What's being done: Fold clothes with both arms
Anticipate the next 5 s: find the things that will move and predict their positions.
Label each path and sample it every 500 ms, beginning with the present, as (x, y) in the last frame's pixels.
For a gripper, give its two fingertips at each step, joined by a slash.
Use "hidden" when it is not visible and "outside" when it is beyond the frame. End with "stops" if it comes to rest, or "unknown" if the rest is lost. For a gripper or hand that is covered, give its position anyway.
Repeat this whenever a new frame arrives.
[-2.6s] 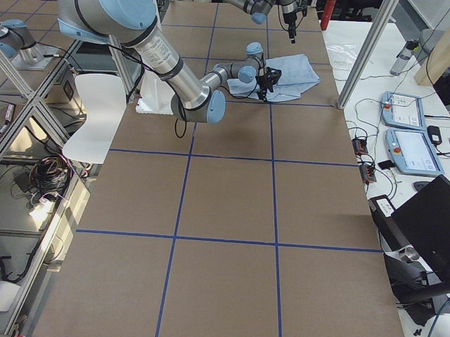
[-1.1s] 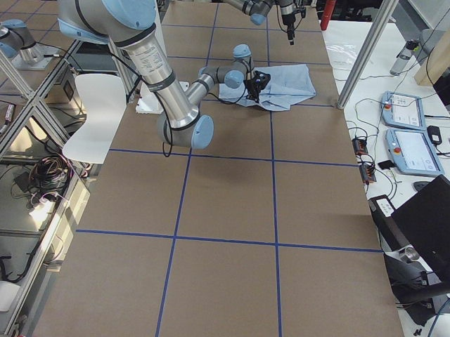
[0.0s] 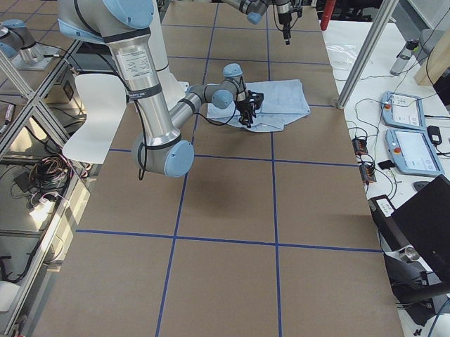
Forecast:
robot's left gripper: (289, 39)/(287, 45) (287, 41)/(285, 47) (285, 41)/(284, 47) (285, 41)/(283, 47) (285, 42)/(283, 47) (285, 42)/(283, 48) (285, 42)/(283, 48) (285, 43)/(283, 48) (284, 43)/(282, 49) (266, 53)/(265, 58) (235, 67)/(235, 71)
robot's right gripper: (251, 124)/(250, 127) (252, 105)/(250, 115) (249, 96)/(249, 104) (248, 98)/(250, 104) (249, 103)/(251, 108) (249, 104)/(253, 108) (251, 107)/(255, 110) (253, 124)/(260, 127) (257, 130)/(265, 134) (254, 120)/(258, 131) (246, 122)/(246, 137)

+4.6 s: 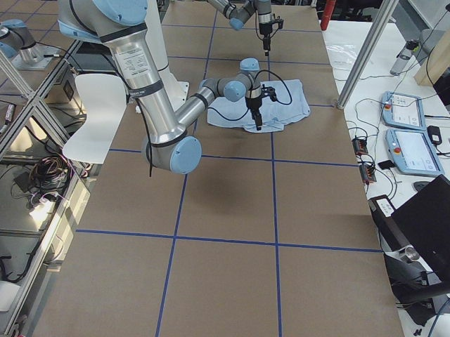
robot's left gripper: (263, 54)/(261, 59) (232, 69)/(232, 73) (214, 80)/(214, 85) (209, 83)/(209, 88) (209, 85)/(210, 89) stops
robot's right gripper: (253, 120)/(256, 132) (245, 122)/(246, 137) (244, 123)/(244, 138) (244, 123)/(244, 138) (244, 124)/(244, 139) (244, 124)/(244, 139) (244, 124)/(244, 139) (243, 123)/(241, 138) (231, 117)/(223, 130) (219, 112)/(207, 122) (215, 108)/(203, 117)

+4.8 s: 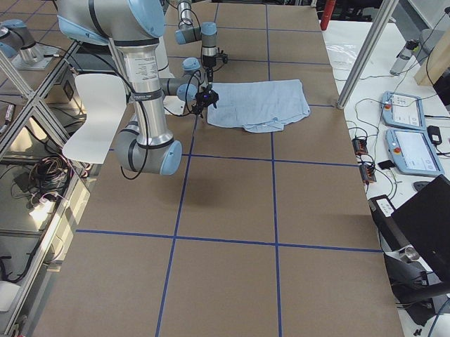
light blue shirt: (259, 105) (259, 105) (259, 105) (259, 105) (259, 104) (259, 104) (259, 104) (251, 102) (242, 100) (246, 100) (255, 100)
robot's left gripper: (210, 88)/(210, 88) (210, 88)/(210, 88) (210, 88)/(210, 88) (210, 88)/(210, 88) (210, 88)/(210, 88) (210, 88)/(210, 88) (209, 85)/(209, 85) (201, 70)/(201, 70) (212, 62)/(212, 62) (234, 60)/(234, 60) (252, 66)/(252, 66)
robot's right gripper: (215, 109)/(203, 118) (216, 107)/(204, 116) (217, 107)/(206, 116) (218, 108)/(206, 116) (217, 110)/(211, 114) (216, 110)/(216, 110) (216, 104)/(215, 104) (203, 90)/(203, 90) (207, 83)/(207, 83) (232, 79)/(232, 79) (258, 84)/(258, 84)

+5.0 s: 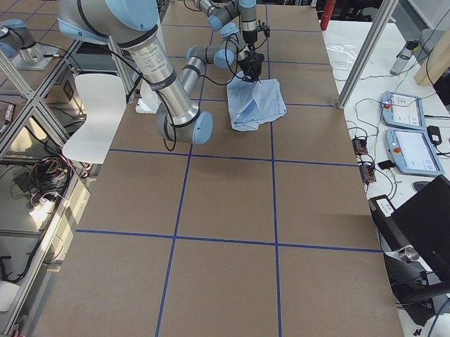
robot's left gripper: (251, 65)/(251, 66) (267, 74)/(267, 74) (275, 77)/(275, 78) (278, 78)/(278, 78) (280, 76)/(280, 77) (280, 72)/(282, 78) (272, 78)/(274, 85) (273, 81)/(274, 89) (284, 77)/(287, 86) (289, 72)/(291, 81) (277, 52)/(276, 60)
robot's right gripper: (257, 84)/(257, 84) (273, 92)/(272, 92) (275, 96)/(275, 96) (277, 95)/(276, 96) (278, 97)/(278, 98) (284, 92)/(280, 100) (286, 92)/(283, 103) (286, 93)/(283, 105) (286, 94)/(283, 105) (286, 98)/(283, 109) (283, 108)/(284, 120)

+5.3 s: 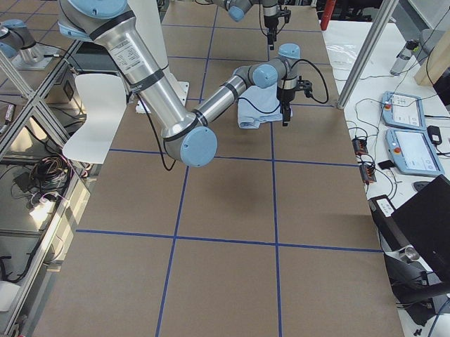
robot's left gripper: (273, 37)/(269, 44) (271, 18)/(264, 26) (263, 5)/(258, 12) outside/(252, 3) outside outside stops
robot's right gripper: (281, 120)/(285, 132) (270, 156)/(279, 173) (241, 192)/(248, 213) (224, 203)/(228, 226) (223, 204)/(226, 227) (222, 204)/(226, 227) (222, 204)/(225, 227) (222, 204)/(226, 227) (223, 203)/(227, 226) stops

